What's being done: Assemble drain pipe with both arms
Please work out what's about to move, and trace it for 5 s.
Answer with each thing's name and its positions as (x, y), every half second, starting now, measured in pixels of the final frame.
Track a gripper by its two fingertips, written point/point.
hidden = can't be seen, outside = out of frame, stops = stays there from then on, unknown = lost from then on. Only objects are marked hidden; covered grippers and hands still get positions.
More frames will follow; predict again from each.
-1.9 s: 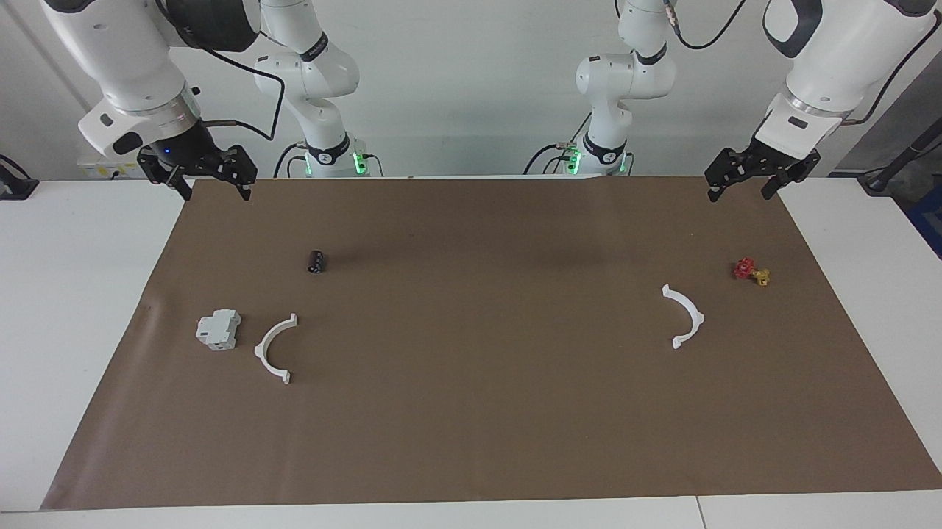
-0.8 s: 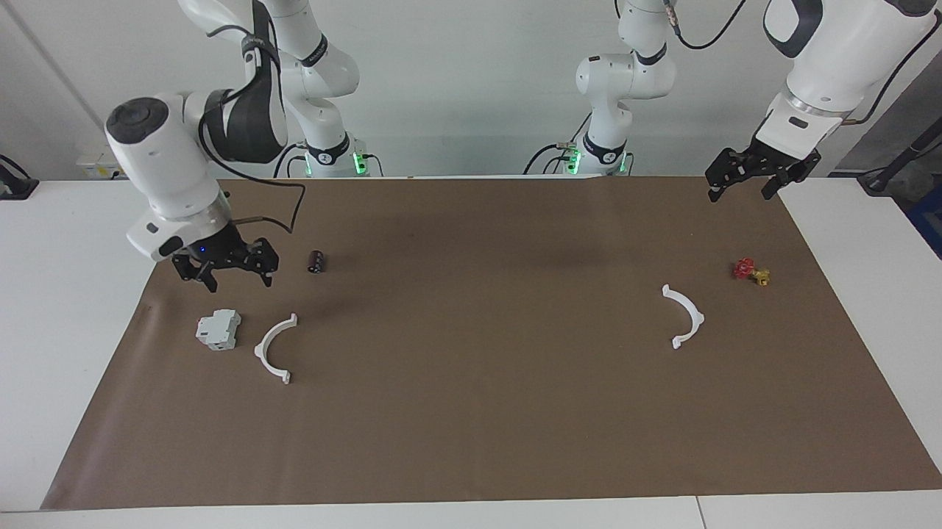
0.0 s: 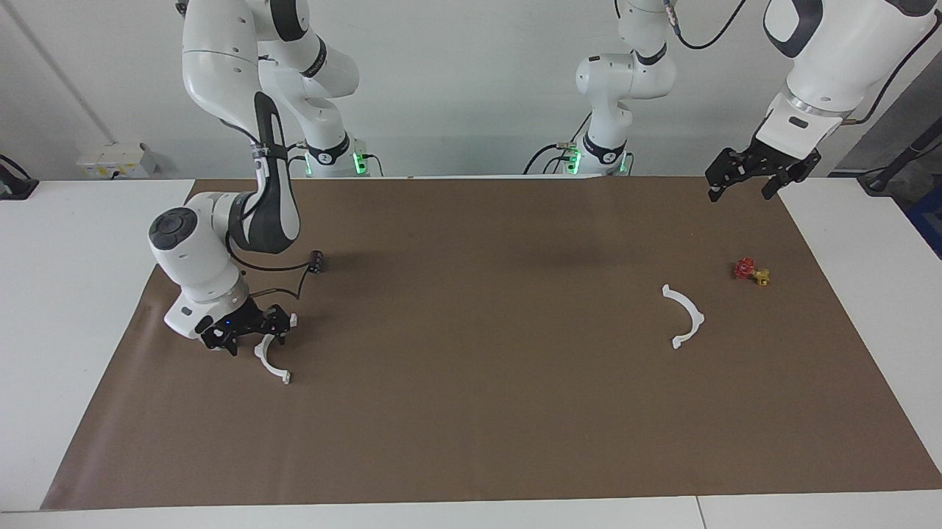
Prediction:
white half-ring pipe clamp: (274, 348) (274, 348) (278, 343) (365, 333) (460, 321) (474, 319) stops
robot's left gripper: (717, 197)/(767, 194) (717, 197)/(767, 194) (717, 197)/(767, 194) (717, 197)/(767, 194) (717, 197)/(767, 194) (717, 197)/(767, 194) (717, 197)/(767, 194) (717, 197)/(767, 195) (722, 249)/(768, 244) (720, 310)/(753, 296) (691, 324)/(717, 307)
robot's right gripper: (236, 352)/(280, 342) (246, 357)/(275, 349) (260, 355)/(270, 352) (358, 341)/(367, 339) (448, 329)/(457, 328) (459, 326)/(468, 324) (457, 327)/(466, 326) (445, 324)/(477, 319) (335, 296)/(383, 300) (231, 263)/(279, 269) (198, 212)/(251, 213)

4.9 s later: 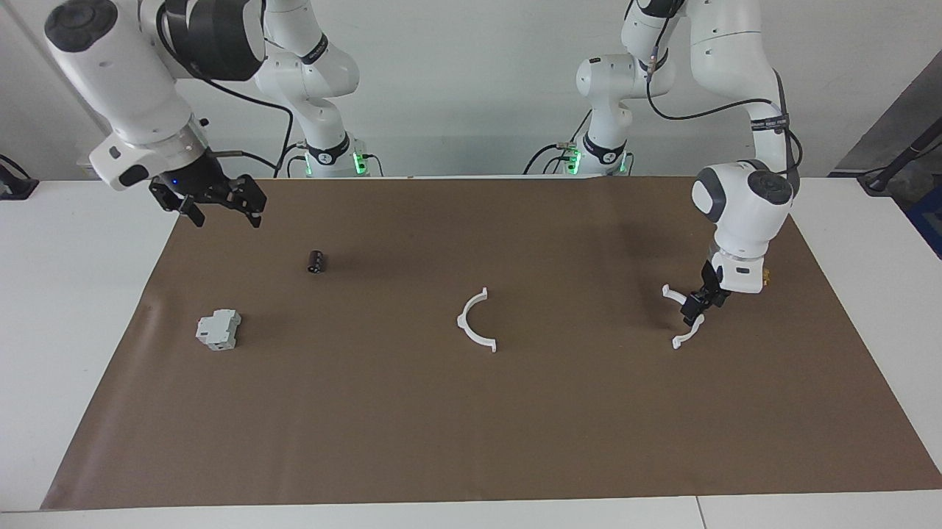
white half-ring pipe clamp: (684, 316) (684, 316) (684, 316) (684, 316) (684, 316) (669, 319) (605, 318) (542, 326) (544, 332) (525, 327) (519, 325)
robot's left gripper: (691, 325)/(717, 307) (686, 319)/(713, 302) (681, 315)/(709, 299) (680, 315)/(707, 300) (686, 313)/(694, 308) (682, 313)/(684, 312) (603, 308)/(605, 307) (544, 318)/(547, 317) (546, 322)/(548, 321) (527, 318)/(530, 317) (522, 316)/(525, 315)
robot's right gripper: (202, 222)/(255, 223) (191, 193)/(247, 191) (191, 193)/(247, 192) (192, 191)/(248, 190) stops

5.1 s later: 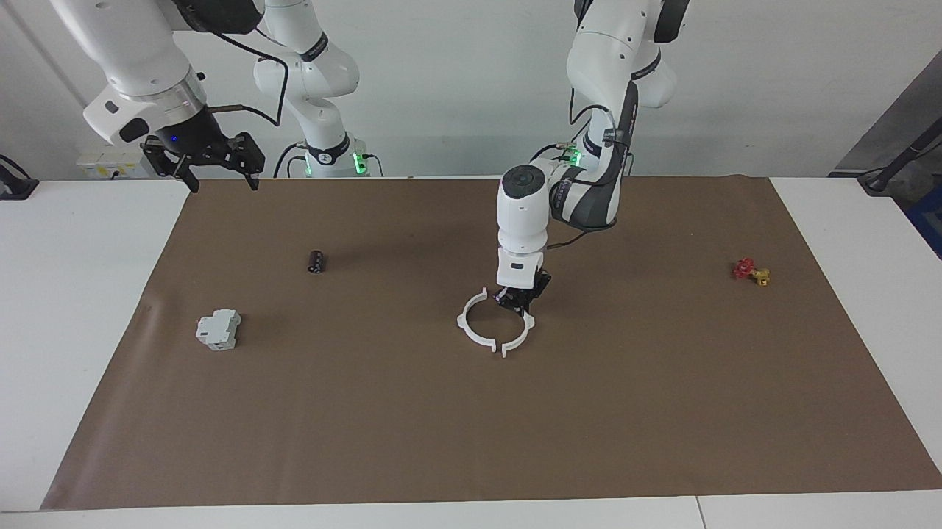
robot's left gripper: (520, 315)/(522, 314) (518, 313)/(520, 311) (518, 313)/(520, 311) (510, 309)/(512, 307) (510, 308)/(512, 306) (509, 309)/(511, 307) (508, 311)/(513, 308) (497, 315)/(525, 297) (496, 315)/(526, 296) (510, 309)/(542, 289) (659, 230)/(703, 214)

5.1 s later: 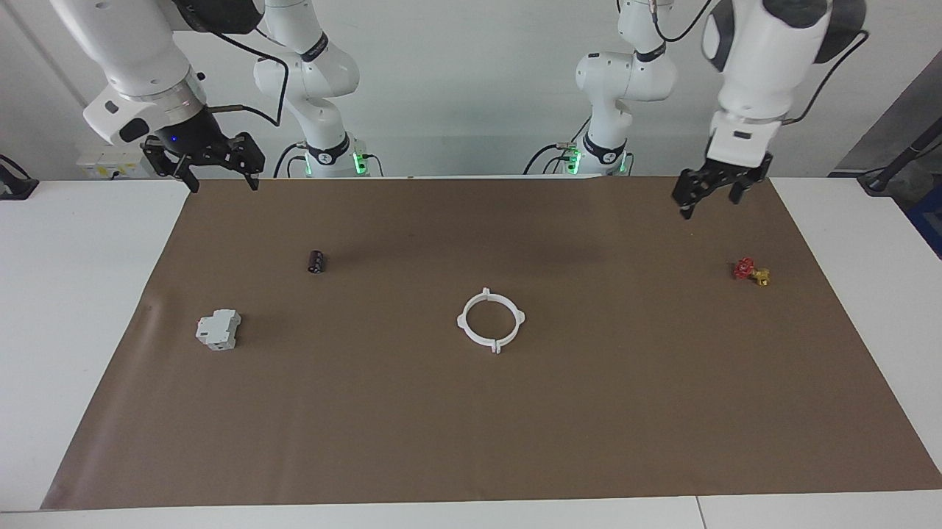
robot's left gripper: (689, 215)/(733, 201) (728, 182)/(775, 172) (727, 185)/(773, 176) (717, 196)/(762, 191) (693, 200)/(741, 199) (684, 201)/(732, 197) (686, 204)/(734, 200) (686, 204)/(735, 200) (687, 204)/(736, 200) (702, 199)/(754, 195) (701, 206)/(752, 203)

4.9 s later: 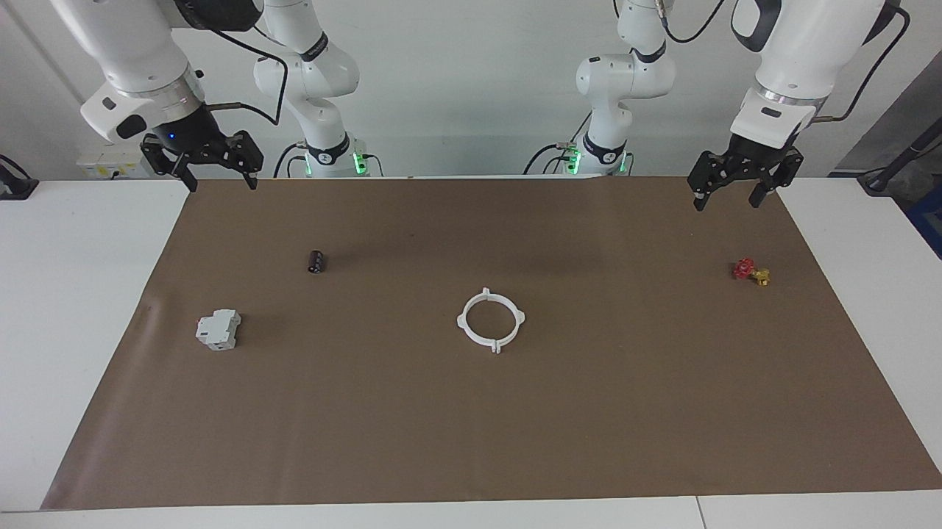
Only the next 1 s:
robot's left gripper: (703, 206)/(754, 202) (693, 189)/(742, 187) (695, 190)/(744, 187)

